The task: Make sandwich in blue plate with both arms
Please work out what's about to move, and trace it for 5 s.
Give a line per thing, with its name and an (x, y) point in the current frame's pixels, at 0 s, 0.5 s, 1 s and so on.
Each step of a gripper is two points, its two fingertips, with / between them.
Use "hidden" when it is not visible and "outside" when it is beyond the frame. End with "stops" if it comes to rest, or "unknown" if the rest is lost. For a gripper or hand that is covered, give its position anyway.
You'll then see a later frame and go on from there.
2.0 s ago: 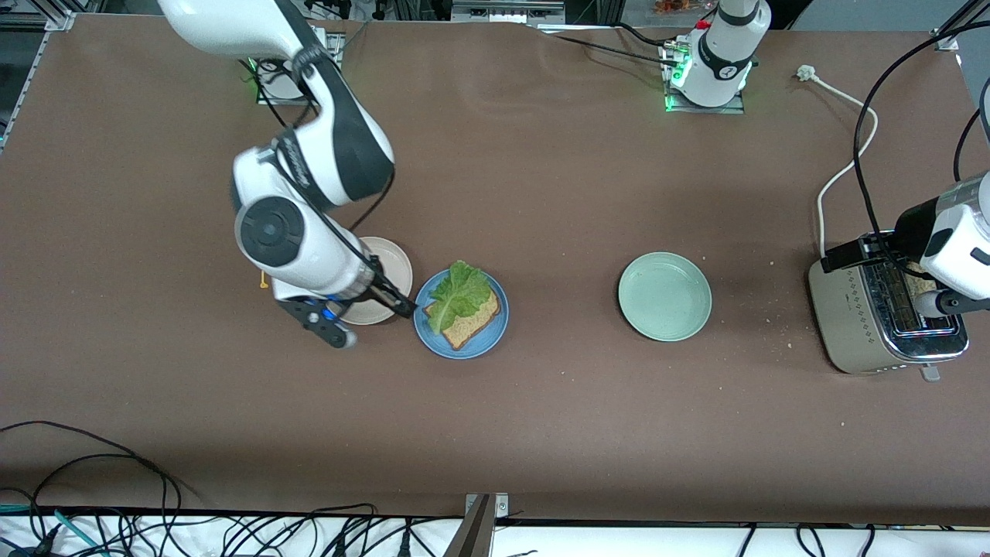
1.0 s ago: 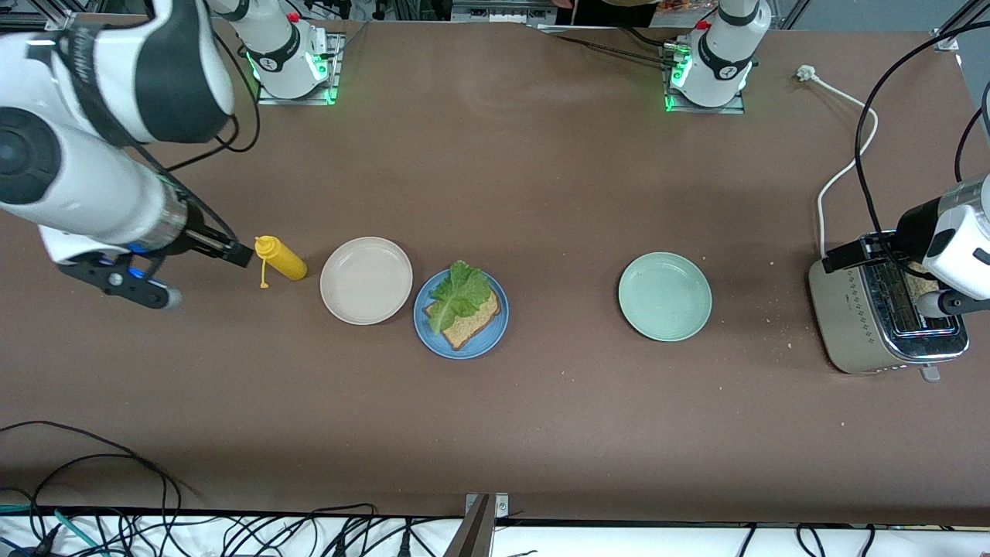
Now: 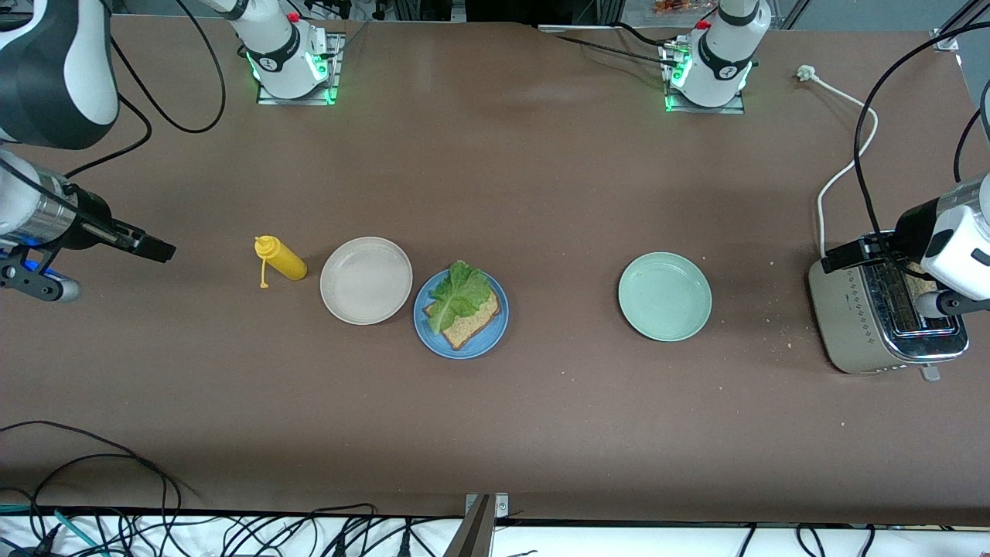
yellow mustard bottle: (282, 258) (282, 258) (282, 258) (282, 258) (282, 258) (282, 258) (282, 258) (282, 258) (282, 261) (284, 270) (297, 280)
robot's right gripper: (117, 229)/(168, 251) (155, 234)/(200, 248) (161, 233)/(209, 236) (155, 232)/(198, 214) (188, 261)/(206, 219) (221, 279)/(226, 238) (235, 288)/(234, 247) (272, 281)/(266, 241) (299, 281)/(292, 244) (304, 278)/(302, 264) (302, 293)/(302, 283)

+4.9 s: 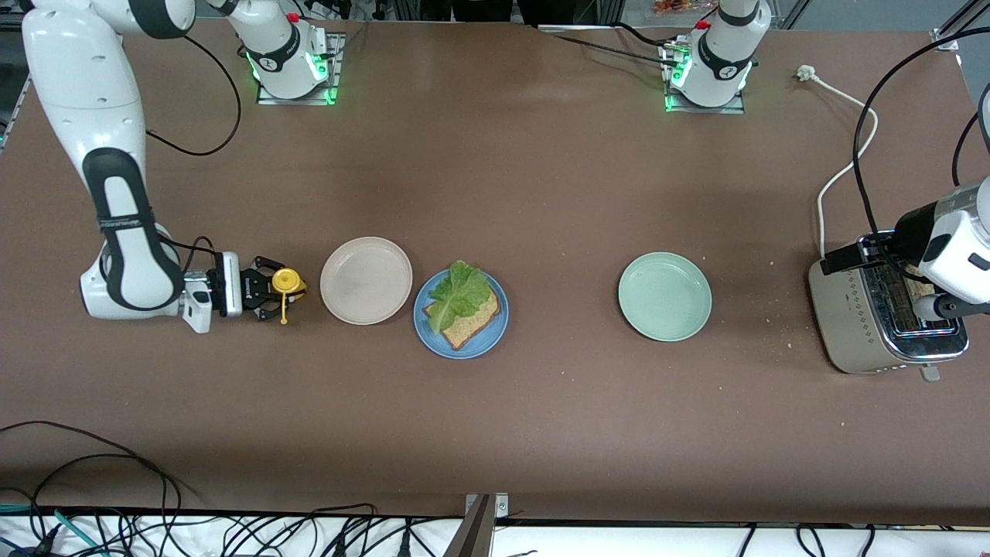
yellow mustard bottle: (288, 282) (325, 274) (361, 267) (392, 263) (394, 274) (397, 285) (390, 298) (368, 307) (353, 301) (349, 287) (315, 274)
robot's left gripper: (824, 267)/(880, 257) (825, 267)/(880, 257) (825, 267)/(881, 257) (825, 267)/(881, 257) (826, 267)/(882, 257) (828, 267)/(884, 257) (837, 267)/(893, 258) (843, 266)/(899, 259) (890, 262)/(948, 253) outside outside
robot's right gripper: (304, 290)/(303, 281) (304, 288)/(304, 279) (334, 274)/(335, 265) (372, 262)/(374, 254) (380, 270)/(382, 262) (369, 290)/(370, 283) (361, 308)/(361, 301) (338, 323)/(338, 315) (332, 299)/(334, 291) (320, 296)/(321, 287) (307, 285)/(307, 276)

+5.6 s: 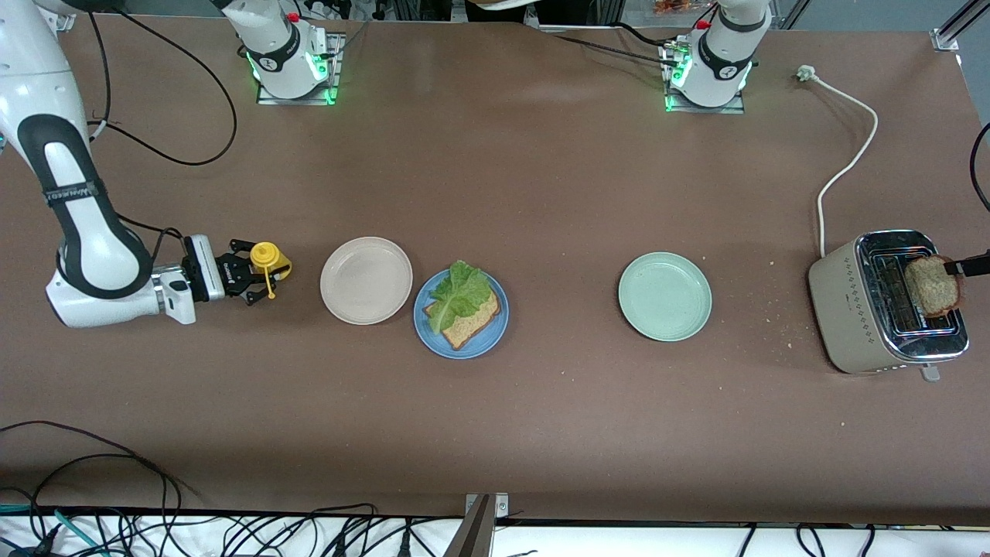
toasted bread slice: (933, 286) (933, 286) (933, 286) (938, 287) (946, 268) (864, 255) (741, 247) (621, 260) (529, 283) (479, 289) (466, 295)
robot's left gripper: (950, 268)/outside (930, 276)/(968, 265) (929, 279)/(951, 273) (940, 277)/(946, 276) (963, 258)/(968, 257) (942, 210)/(947, 210) (783, 203)/(787, 201) (625, 242)/(629, 239) (513, 255)/(516, 253) (479, 267)/(482, 266) (462, 277)/(465, 275)
robot's right gripper: (288, 267)/(286, 259) (304, 267)/(302, 260) (305, 278)/(300, 260) (288, 298)/(281, 262) (257, 300)/(248, 264) (235, 317)/(226, 277) (198, 315)/(197, 269) (183, 300)/(200, 253) (177, 276)/(218, 243) (154, 263)/(208, 251) (107, 231)/(165, 222)

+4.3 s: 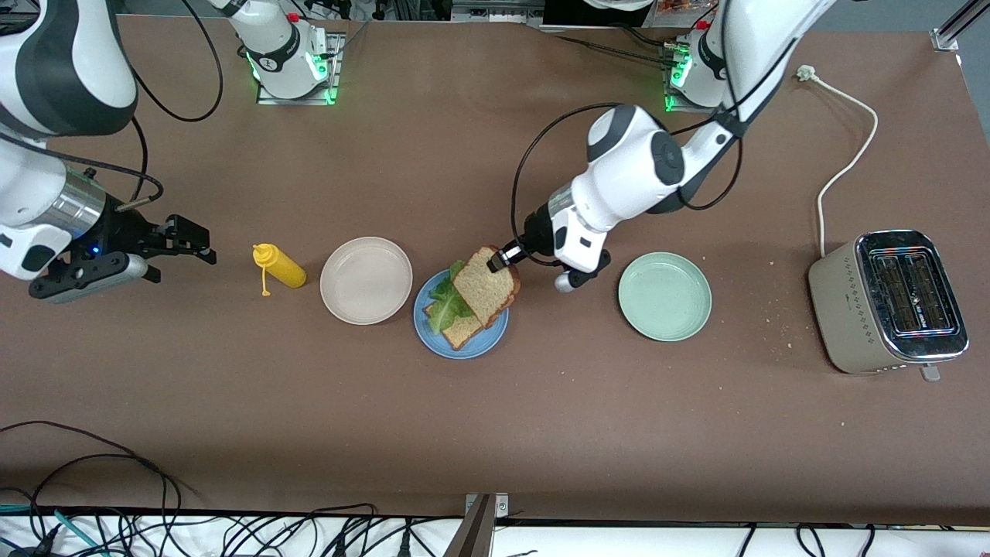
toasted bread slice: (486, 286) (468, 293) (461, 299) (454, 306) (456, 307) (462, 307) (465, 301) stops
robot's left gripper: (488, 267)/(492, 265) (468, 274)/(471, 272) (458, 282)/(461, 281) (450, 287)/(453, 285) (455, 288)/(459, 285) (455, 284)/(476, 270) (463, 273)/(491, 254) (483, 267)/(517, 245) (593, 259)/(636, 235) (726, 264)/(775, 246) (805, 266)/(857, 255)
robot's right gripper: (159, 276)/(211, 259) (129, 238)/(186, 227) (97, 220)/(154, 218) (92, 215)/(149, 213) (96, 211)/(153, 208) (86, 211)/(148, 209) stops

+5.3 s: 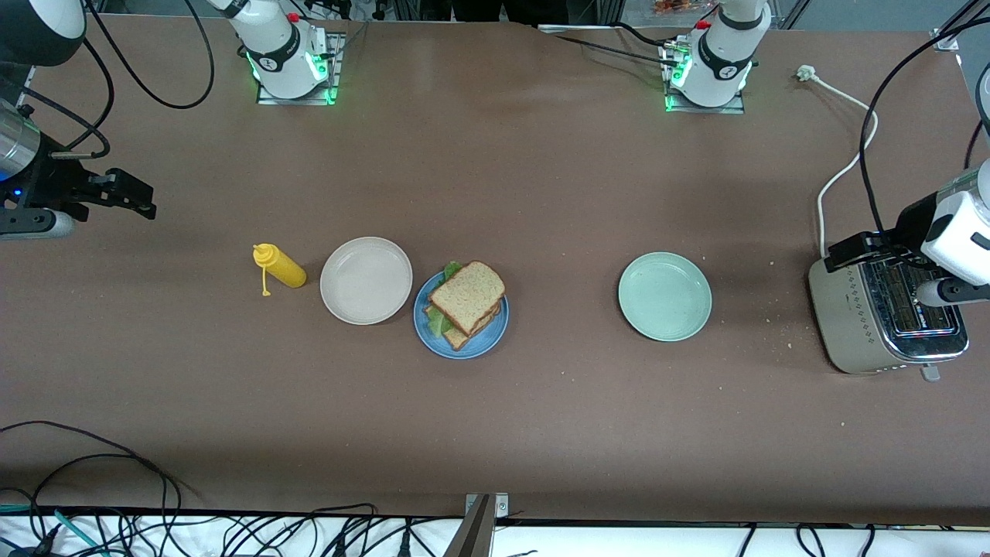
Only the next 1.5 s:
robot's left gripper: (828, 265)/(885, 259) (856, 265)/(916, 260) (869, 266)/(928, 259) (873, 266)/(932, 260)

